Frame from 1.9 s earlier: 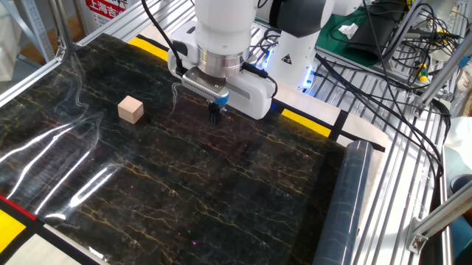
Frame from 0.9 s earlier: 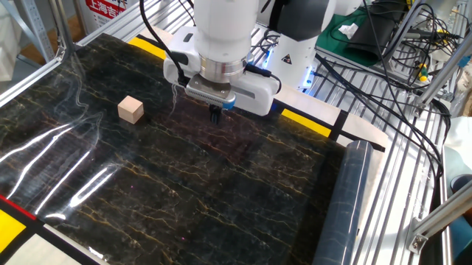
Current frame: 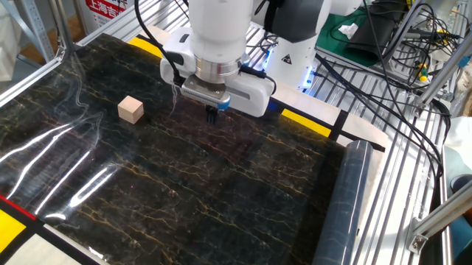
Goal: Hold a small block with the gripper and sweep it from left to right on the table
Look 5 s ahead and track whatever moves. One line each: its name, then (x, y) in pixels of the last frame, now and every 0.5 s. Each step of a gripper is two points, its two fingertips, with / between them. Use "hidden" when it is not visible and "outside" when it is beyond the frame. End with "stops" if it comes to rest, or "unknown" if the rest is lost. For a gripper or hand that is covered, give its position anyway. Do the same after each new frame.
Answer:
gripper: (213, 121)/(213, 121) (210, 121)/(210, 121) (208, 122)/(208, 122) (199, 122)/(199, 122) (195, 122)/(195, 122) (197, 123)/(197, 123) stops

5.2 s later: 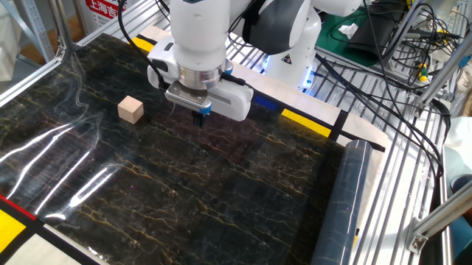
gripper: (199, 124)/(199, 124) (200, 124)/(200, 124) (198, 125)/(198, 125) (188, 123)/(188, 123) (181, 119)/(181, 119) (173, 117)/(173, 117) (164, 122)/(164, 122) (161, 126)/(161, 126) stops

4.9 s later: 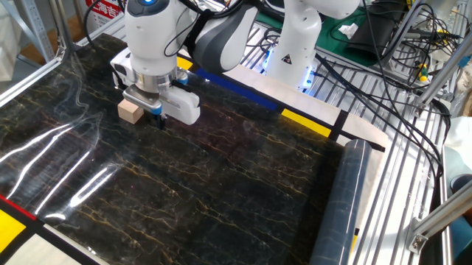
gripper: (161, 127)/(161, 127) (161, 127)/(161, 127) (157, 126)/(157, 126) (145, 113)/(145, 113) (147, 93)/(147, 93) (148, 89)/(148, 89) stops

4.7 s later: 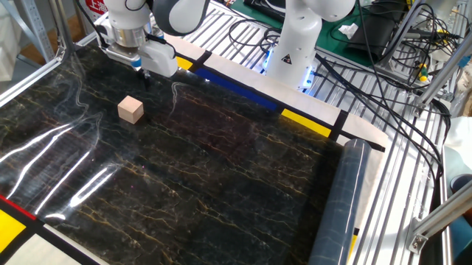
gripper: (147, 88)/(147, 88) (146, 87)/(146, 87) (138, 89)/(138, 89) (133, 94)/(133, 94) (131, 97)/(131, 97) stops

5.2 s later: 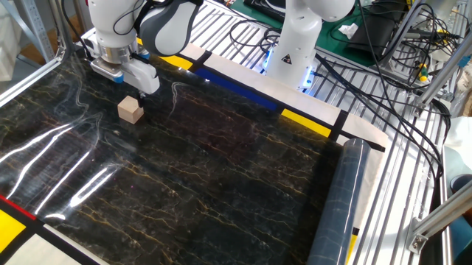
gripper: (130, 99)/(130, 99) (118, 94)/(142, 105) (119, 95)/(144, 105) (119, 95)/(144, 106) (119, 95)/(144, 105) (120, 95)/(145, 105) (120, 94)/(145, 105) (121, 96)/(145, 107) (119, 101)/(144, 112) (117, 106)/(141, 117) (116, 109)/(140, 120)

